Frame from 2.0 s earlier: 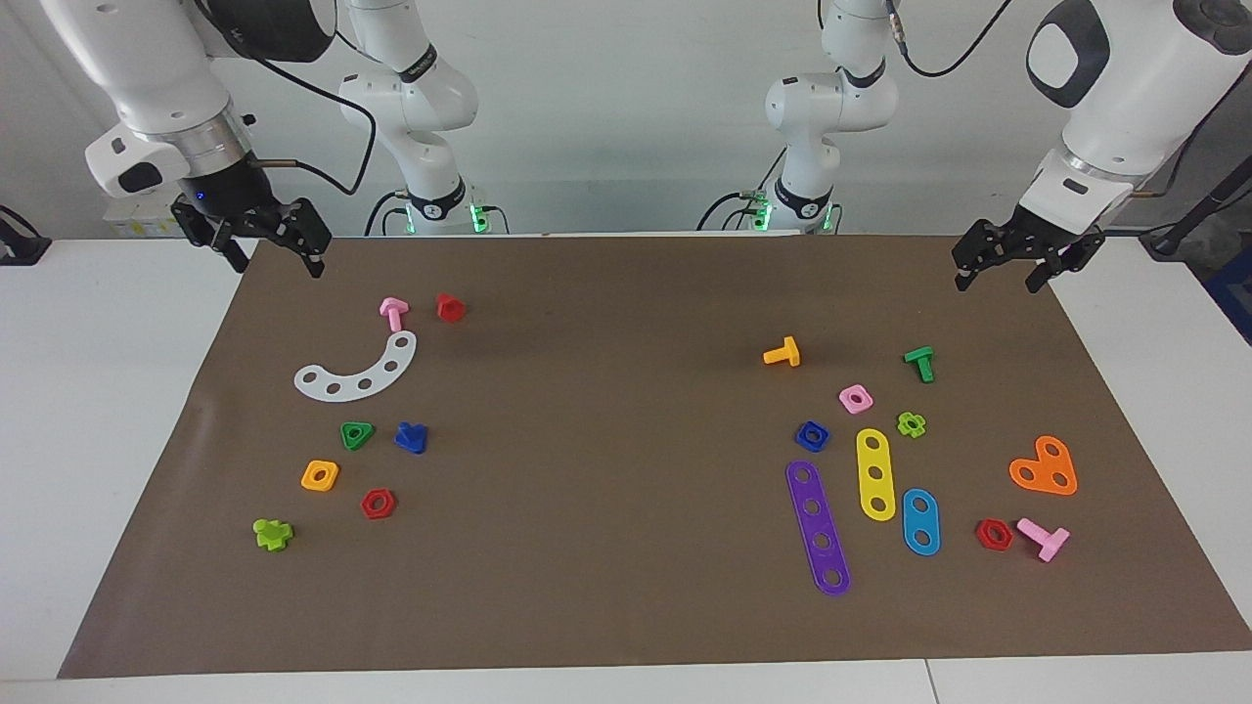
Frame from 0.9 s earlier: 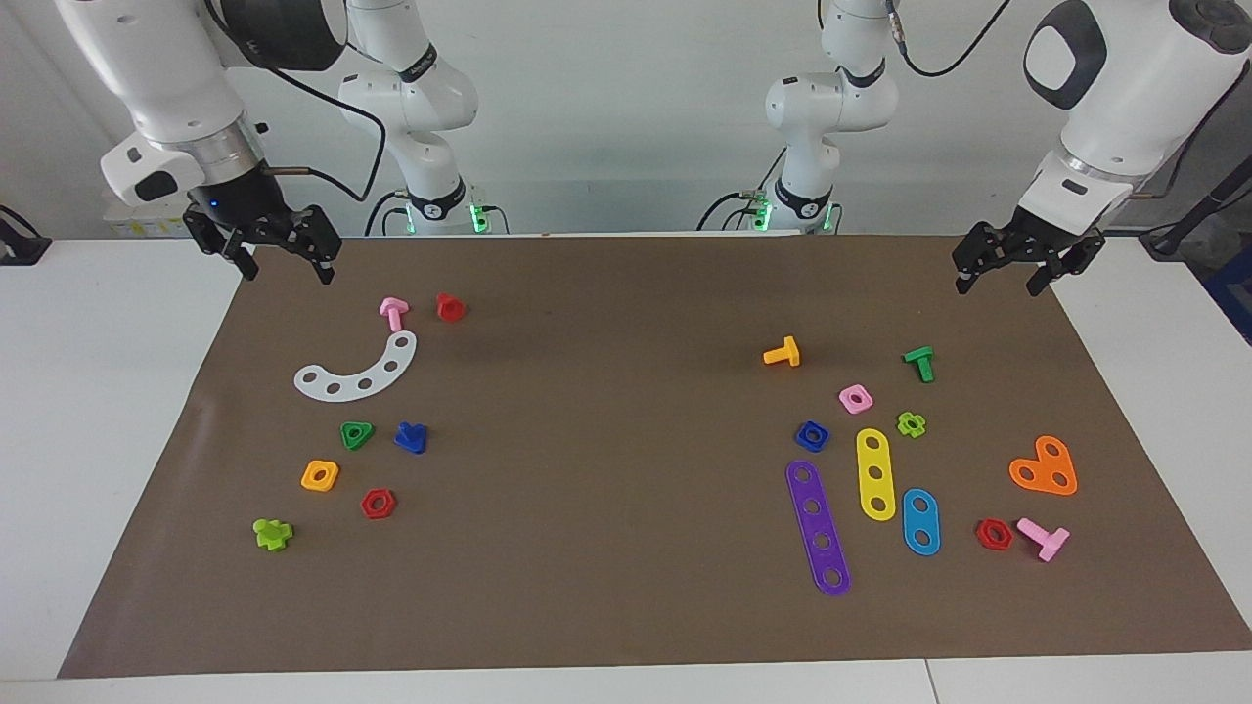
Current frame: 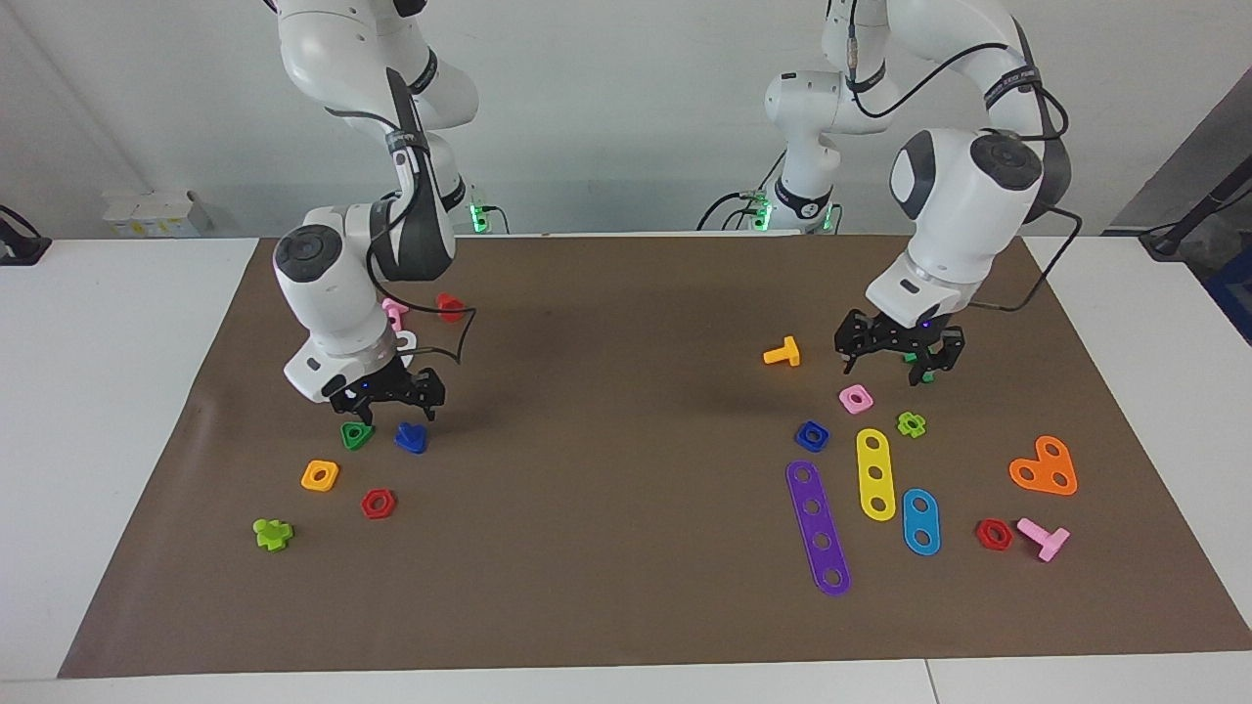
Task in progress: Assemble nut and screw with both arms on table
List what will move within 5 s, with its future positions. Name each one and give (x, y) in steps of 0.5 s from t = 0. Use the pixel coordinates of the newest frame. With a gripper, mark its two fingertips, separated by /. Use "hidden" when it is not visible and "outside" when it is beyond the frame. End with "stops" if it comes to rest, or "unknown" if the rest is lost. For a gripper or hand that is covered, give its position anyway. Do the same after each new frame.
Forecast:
blue screw: (411, 438) (411, 438) (411, 438) (411, 438) (409, 440) (474, 429) (597, 418) (636, 432) stops
blue square nut: (812, 436) (812, 436) (812, 436) (812, 436) (812, 436) (807, 433) (805, 432) (815, 431) (819, 428) (779, 417) (705, 405)
robot's left gripper: (850, 370)/(912, 380) (832, 391)/(886, 412) (799, 415)/(847, 440) (793, 417)/(837, 444) (792, 418)/(830, 442) (793, 420)/(821, 439) (795, 422)/(818, 437) (808, 423)/(833, 435) (811, 419)/(838, 423) (766, 414)/(794, 413) (681, 399)/(708, 398)
robot's right gripper: (370, 421)/(428, 417) (382, 434)/(431, 428) (392, 441)/(424, 436) (397, 442)/(417, 439) (401, 442)/(412, 441) (454, 431)/(467, 430) (604, 414)/(616, 415) (633, 433)/(645, 434) (615, 425)/(662, 430) (464, 374)/(527, 386) (303, 320)/(369, 330)

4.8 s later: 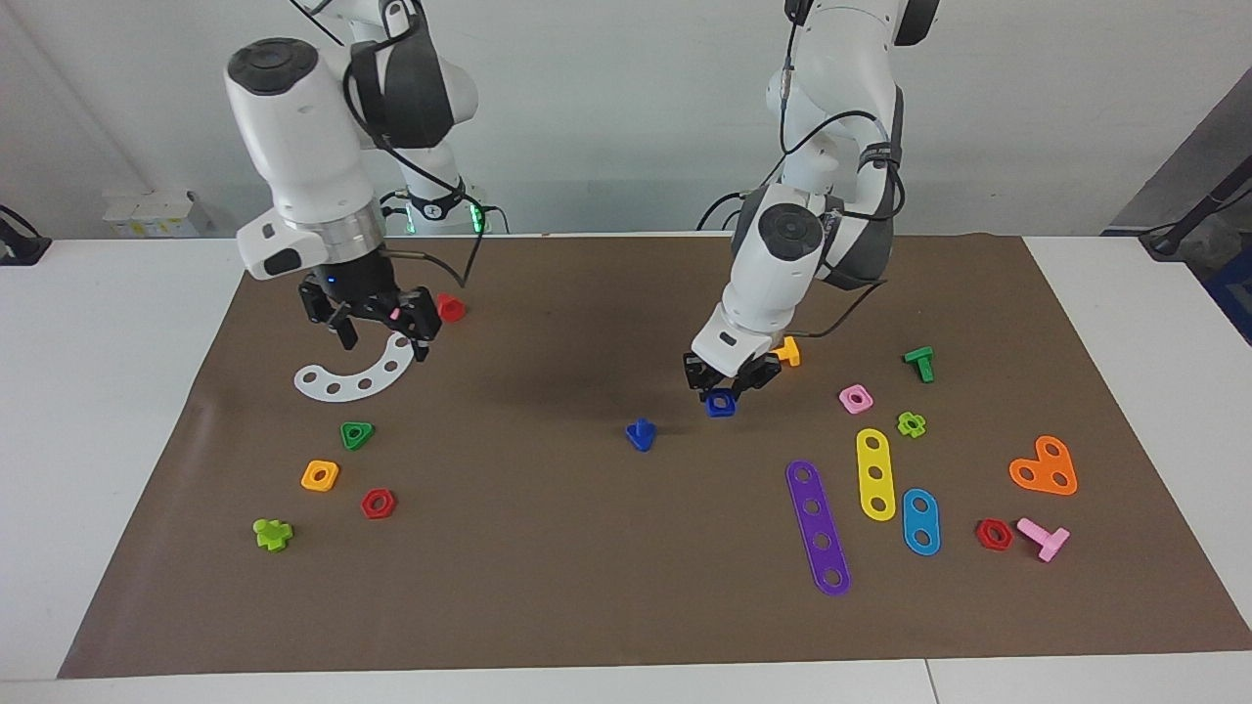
blue square nut: (720, 403) (681, 409) (648, 415) (643, 416) stops
robot's left gripper: (703, 398)/(730, 398) (650, 404)/(678, 402) (631, 413)/(659, 411) (626, 413)/(653, 412) (625, 416)/(652, 415) (622, 416)/(648, 415) (612, 416)/(664, 414) (640, 415)/(695, 410) (773, 390)/(833, 387) (879, 363)/(935, 363) (923, 313)/(981, 311)
robot's right gripper: (351, 344)/(417, 355) (251, 282)/(318, 289) (248, 269)/(317, 275) stops

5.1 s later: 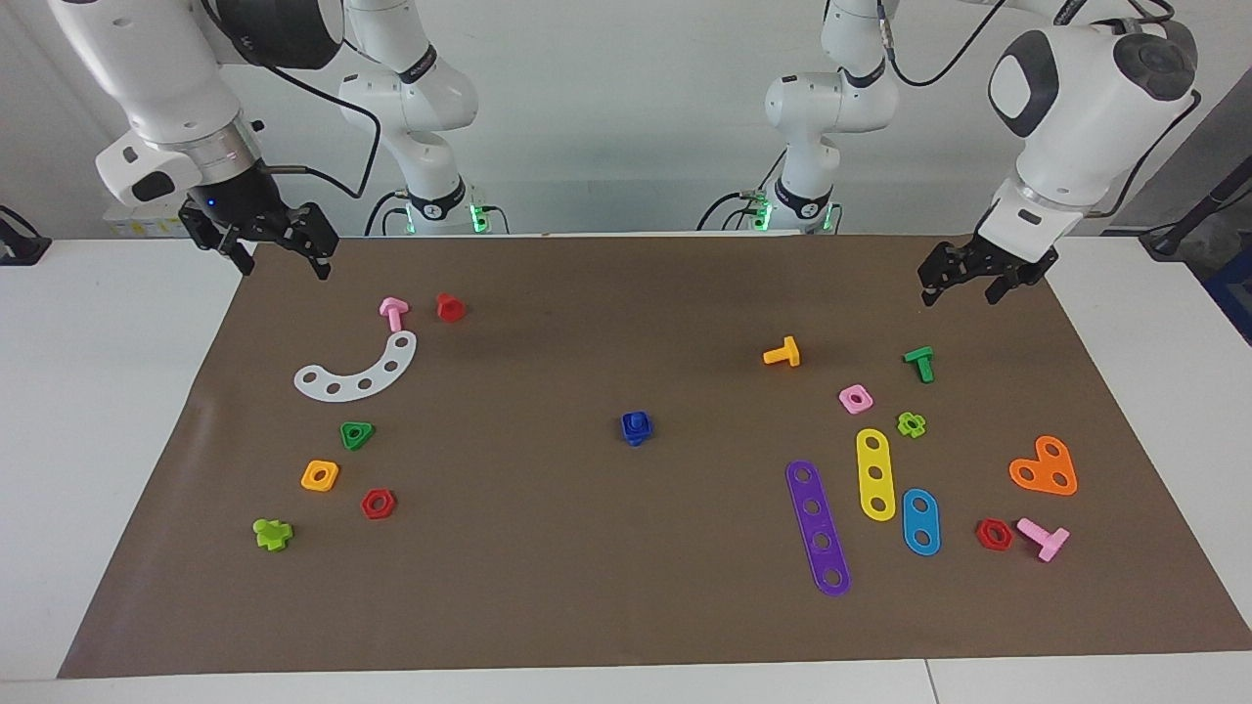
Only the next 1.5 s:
robot's left gripper: (931, 302)/(990, 299) (942, 271)/(1007, 267) stops

